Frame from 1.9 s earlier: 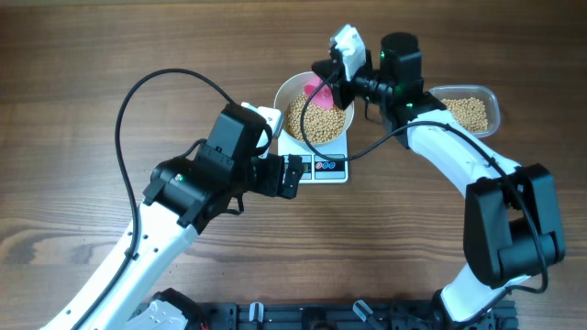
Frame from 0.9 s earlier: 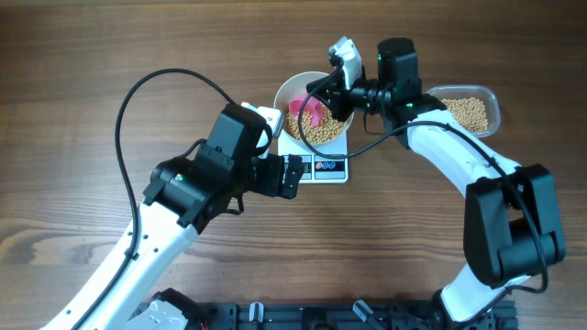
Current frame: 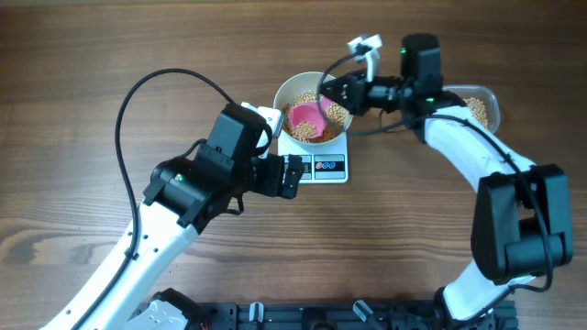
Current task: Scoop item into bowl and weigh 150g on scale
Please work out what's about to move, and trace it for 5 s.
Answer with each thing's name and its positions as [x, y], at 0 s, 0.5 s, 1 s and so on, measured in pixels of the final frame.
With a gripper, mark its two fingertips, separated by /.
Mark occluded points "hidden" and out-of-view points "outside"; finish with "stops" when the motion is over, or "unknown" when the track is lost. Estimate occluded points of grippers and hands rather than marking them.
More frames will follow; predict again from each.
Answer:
pink scoop: [312, 116] [327, 102] [335, 83] [357, 63] [412, 54] [462, 71] [476, 90] [476, 102] [463, 104] [472, 104] [467, 108]
robot's right gripper: [321, 88]/[321, 88] [344, 70]/[344, 70] [359, 48]/[359, 49] [366, 36]/[366, 36] [446, 22]/[446, 22] [500, 54]/[500, 54] [503, 67]/[503, 67] [492, 72]/[492, 72] [459, 72]/[459, 72] [471, 70]/[472, 70] [455, 71]/[456, 71]

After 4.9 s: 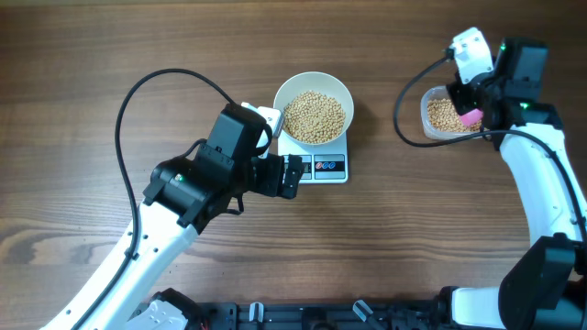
pink scoop: [471, 109] [452, 105] [451, 98] [423, 88] [363, 86] [328, 89] [318, 94] [312, 97] stops
robot's right gripper: [458, 72]/[459, 72] [449, 69]/[449, 69] [472, 56]/[473, 56] [444, 23]/[444, 23] [355, 30]/[356, 30] [306, 42]/[306, 42] [304, 40]/[306, 37] outside outside outside [327, 24]/[354, 29]

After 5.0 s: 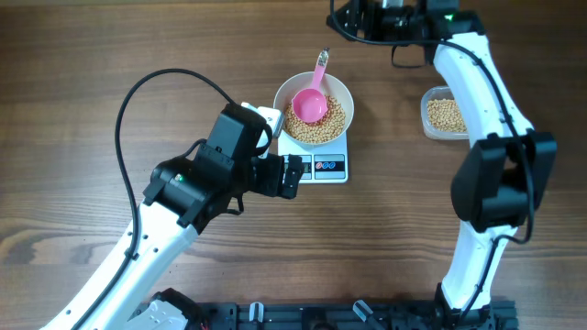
pink scoop: [312, 97] [312, 97] [312, 97] [312, 97] [313, 97] [319, 97] [322, 98] [324, 98] [329, 98] [337, 94] [331, 115]
robot's right gripper: [327, 24]/[354, 29] [320, 41]/[341, 51] [317, 53]/[328, 60] [313, 57]/[322, 61] [317, 57]/[322, 60] [320, 58]/[321, 58] [323, 46]/[323, 46] [329, 49]/[329, 49] [339, 66]/[339, 66] [346, 58]/[346, 58] [336, 81]/[336, 81]

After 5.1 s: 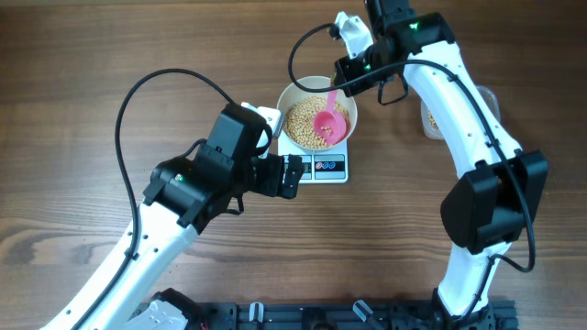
pink scoop: [330, 117] [338, 118] [336, 99] [332, 95] [330, 104] [329, 106] [329, 106] [329, 106] [328, 106] [321, 103] [311, 98]
white bowl of soybeans: [317, 114] [326, 123] [327, 124] [327, 124] [327, 124] [327, 124] [327, 124] [327, 124] [326, 123] [320, 119] [311, 115]
robot's right gripper: [337, 84]/[337, 84] [339, 85]/[340, 85] [333, 57]/[333, 57] [330, 50]/[330, 50] [329, 61]/[339, 58] [376, 99]/[404, 103] [362, 133]/[390, 140] [356, 140]/[378, 150] [343, 139]/[357, 146] [340, 133]/[351, 140] [336, 125]/[343, 130]

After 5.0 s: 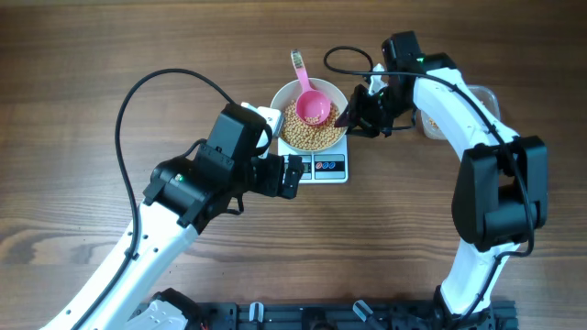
pink scoop: [310, 98] [313, 94] [316, 90] [317, 87] [317, 85] [323, 84] stops
white bowl of soybeans: [310, 115] [311, 111] [311, 107] [312, 104] [313, 102] stops
robot's right gripper: [336, 125]/[343, 130] [338, 122]/[339, 123] [339, 124]/[339, 124] [347, 113]/[347, 113] [349, 117]/[349, 117] [350, 120]/[350, 120] [347, 122]/[347, 122] [350, 126]/[350, 126] [389, 38]/[392, 40] [366, 59]/[367, 59] [351, 70]/[351, 70]

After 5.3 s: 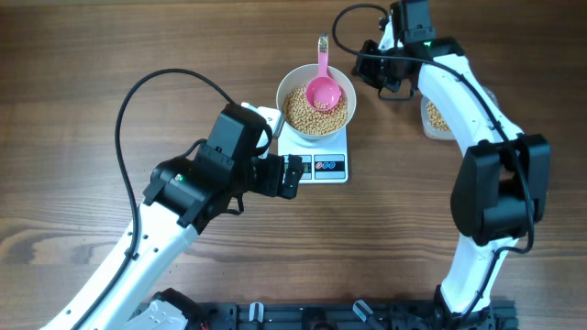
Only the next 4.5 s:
robot's right gripper: [353, 72]/[353, 72] [346, 75]/[346, 75] [354, 59]/[376, 71] [323, 4]/[348, 11] [314, 3]/[339, 12] [317, 23]/[345, 31] [313, 40]/[338, 47] [313, 40]/[337, 46] [315, 46]/[333, 50] [313, 44]/[328, 48]

